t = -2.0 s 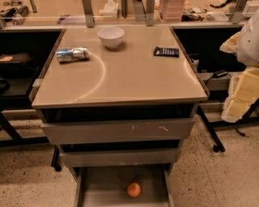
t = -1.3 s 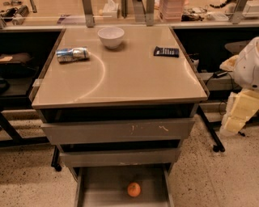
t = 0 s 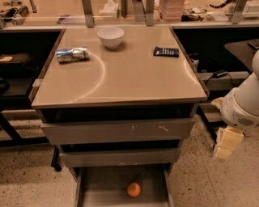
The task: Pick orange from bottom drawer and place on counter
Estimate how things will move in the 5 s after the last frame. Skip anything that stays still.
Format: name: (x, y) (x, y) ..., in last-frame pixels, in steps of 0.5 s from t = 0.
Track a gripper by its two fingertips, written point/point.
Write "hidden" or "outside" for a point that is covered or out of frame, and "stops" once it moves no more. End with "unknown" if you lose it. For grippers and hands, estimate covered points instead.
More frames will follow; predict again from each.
robot gripper: (212, 103)/(218, 160) (200, 129)/(205, 185) (189, 149)/(192, 199) (186, 150)/(189, 200) (176, 153)/(178, 201) (167, 157)/(169, 202) (162, 161)/(164, 203) (155, 165)/(159, 205) (147, 172)/(152, 205) (141, 174)/(148, 205) (138, 175)/(144, 205)

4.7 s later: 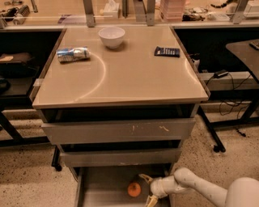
orange: (134, 190) (134, 190) (134, 190) (134, 192) (134, 194) (134, 194) (134, 194) (135, 194) (139, 192) (145, 190) (151, 183)
robot gripper: (139, 175)/(146, 205) (137, 175)/(143, 205) (134, 176)/(140, 205) (133, 180)/(136, 204) (132, 185)/(133, 201) (131, 185)/(133, 202) (131, 185)/(132, 202) (133, 185)/(134, 202) (137, 183)/(138, 201) (143, 179)/(143, 200) (147, 172)/(149, 194)

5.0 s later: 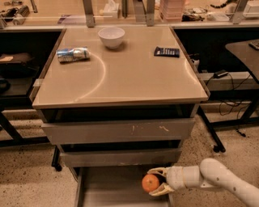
orange: (151, 183) (153, 177) (154, 174) (154, 172) (159, 166) (159, 144) (160, 124) (156, 118) (148, 94) (138, 70) (134, 61)
robot gripper: (147, 172)/(149, 194) (149, 166)/(153, 188) (149, 162)/(154, 187) (150, 159)/(155, 186) (153, 151)/(161, 184) (152, 128)/(162, 164) (153, 107)/(163, 145) (149, 101)/(159, 138) (142, 78)/(151, 111) (134, 55)/(141, 85) (130, 46)/(134, 74)

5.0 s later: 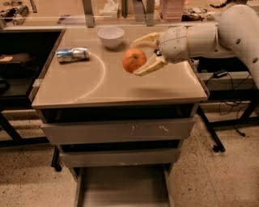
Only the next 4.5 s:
orange: (134, 61) (135, 60) (135, 56) (135, 53) (136, 56) (139, 63) (141, 66) (141, 67) (142, 66) (145, 63)
robot gripper: (130, 46)/(134, 74) (132, 46)/(132, 72) (134, 43)/(131, 67) (136, 40)/(130, 63) (138, 44)/(129, 64) (141, 51)/(132, 69) (143, 54)/(133, 72) (144, 55)/(134, 73) (146, 55)/(135, 72) (154, 49)/(136, 77)

